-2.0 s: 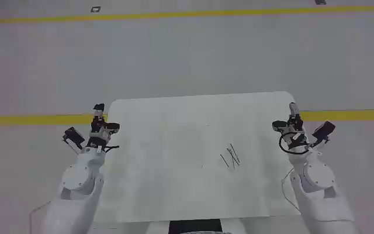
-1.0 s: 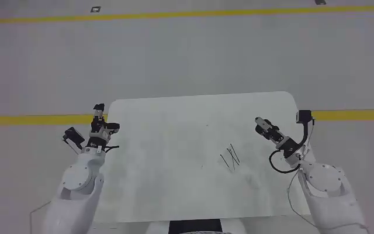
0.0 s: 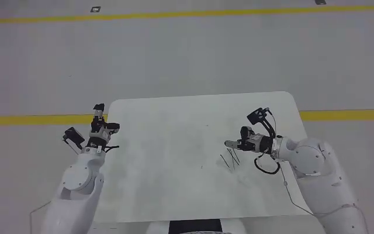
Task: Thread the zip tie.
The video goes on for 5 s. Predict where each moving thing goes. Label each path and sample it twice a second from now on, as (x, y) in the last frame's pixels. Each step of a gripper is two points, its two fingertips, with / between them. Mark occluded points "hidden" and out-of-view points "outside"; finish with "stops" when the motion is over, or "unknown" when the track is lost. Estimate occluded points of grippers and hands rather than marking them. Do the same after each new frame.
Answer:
robot's right gripper: (224, 145)/(242, 132) (225, 162)/(243, 140) (225, 166)/(242, 144) (224, 175)/(240, 151) (221, 175)/(236, 154) (223, 175)/(237, 155) (220, 171)/(237, 153) (221, 171)/(240, 152) (226, 166)/(236, 156) (229, 162)/(234, 157) (229, 159)/(232, 157)

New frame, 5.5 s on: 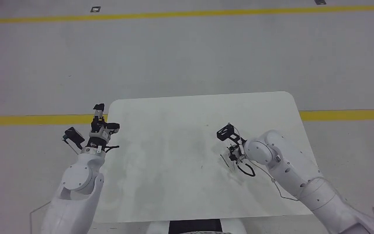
black zip tie: (233, 156) (233, 156) (233, 156) (233, 156) (233, 155) (232, 154) (231, 153) (230, 154) (229, 152) (229, 143) (229, 134)
robot's left gripper: (115, 124)/(100, 104) (115, 124)/(100, 104) (115, 124)/(100, 104) (115, 124)/(100, 104) (115, 124)/(100, 104) (115, 124)/(100, 104) (115, 124)/(100, 104) (115, 124)/(100, 104) (115, 124)/(100, 104) (128, 113)/(126, 100) (138, 107)/(142, 98)
robot's right gripper: (229, 156)/(232, 154) (231, 155)/(233, 154) (230, 155)/(232, 154) (229, 156)/(233, 153) (228, 156)/(233, 153) (230, 154)/(231, 154) (228, 153)/(228, 152) (227, 153)/(227, 153) (227, 153)/(227, 153) (227, 135)/(228, 135) (229, 130)/(229, 130)

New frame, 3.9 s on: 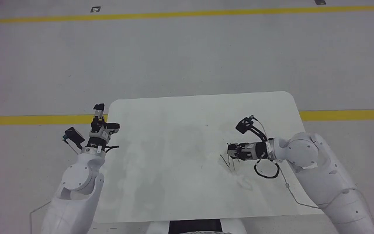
black zip tie: (228, 154) (229, 145) (229, 136) (229, 128) (229, 122) (229, 117) (225, 118) (222, 118) (222, 119) stops
robot's left gripper: (115, 124)/(100, 104) (124, 117)/(117, 102) (138, 107)/(142, 98) (161, 102)/(179, 106) (176, 104)/(199, 115) (195, 111)/(220, 135) (204, 114)/(227, 136) (206, 114)/(228, 137) (205, 113)/(229, 138) (207, 114)/(226, 134) (213, 118)/(222, 127)
robot's right gripper: (227, 153)/(227, 153) (226, 139)/(226, 139) (229, 130)/(229, 130) (227, 123)/(227, 123) (228, 119)/(228, 119) (228, 114)/(228, 115) (224, 116)/(224, 116) (221, 117)/(221, 117) stops

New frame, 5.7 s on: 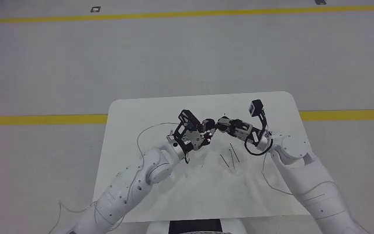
black zip tie: (218, 122) (217, 122) (214, 122) (212, 127) (211, 131) (210, 136) (210, 140) (210, 143) stops
robot's left gripper: (215, 122)/(217, 123) (216, 122)/(216, 123) (213, 121)/(213, 121) (214, 124)/(214, 124) (210, 122)/(210, 122) (208, 135)/(208, 135) (209, 140)/(209, 140) stops
robot's right gripper: (218, 120)/(218, 120) (217, 121)/(217, 121) (220, 116)/(219, 124) (232, 119)/(230, 130) (233, 121)/(231, 130) (239, 136)/(231, 141) (244, 132)/(227, 143) (241, 129)/(221, 144) (235, 131)/(217, 148) (223, 135)/(216, 142) (221, 138)/(219, 141)

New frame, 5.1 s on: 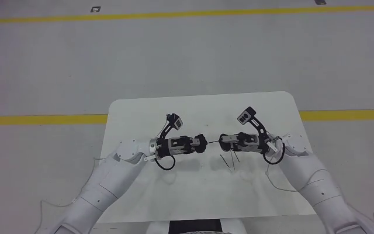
black zip tie: (210, 143) (211, 143) (210, 144) (209, 145) (207, 146) (206, 146) (206, 146) (206, 146) (206, 146) (203, 149) (201, 147)
robot's left gripper: (207, 141)/(207, 141) (207, 141)/(207, 141) (209, 141)/(208, 140) (209, 148)/(204, 135) (213, 148)/(208, 136) (215, 145)/(214, 141) (216, 144)/(215, 142) (215, 144)/(215, 142) (215, 144)/(215, 144) (212, 143)/(212, 143) (212, 146)/(212, 146)
robot's right gripper: (222, 139)/(219, 142) (221, 141)/(221, 141) (221, 141)/(221, 141) (220, 141)/(220, 142) (217, 144)/(217, 145) (216, 145)/(216, 146) (215, 145)/(215, 145) (215, 145)/(215, 145) (215, 146)/(214, 146) (239, 128)/(226, 141) (247, 123)/(229, 140)

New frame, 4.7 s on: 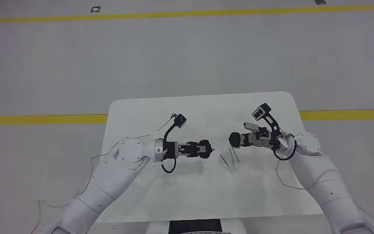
black zip tie: (202, 150) (200, 146) (203, 140) (203, 140) (203, 140) (203, 140) (203, 140) (200, 147) stops
robot's left gripper: (212, 148)/(212, 148) (211, 143)/(211, 143) (213, 137)/(213, 137) (213, 137)/(213, 137) (213, 137)/(213, 137) (213, 137)/(213, 137) (213, 137)/(213, 137) (211, 146)/(211, 146) stops
robot's right gripper: (246, 124)/(229, 140) (247, 123)/(229, 140) (246, 123)/(229, 140) (230, 140)/(241, 150) (226, 148)/(244, 151) (224, 162)/(240, 151) (224, 166)/(238, 153) (224, 166)/(238, 153) (224, 166)/(238, 153) (222, 168)/(235, 154) (219, 170)/(233, 155)

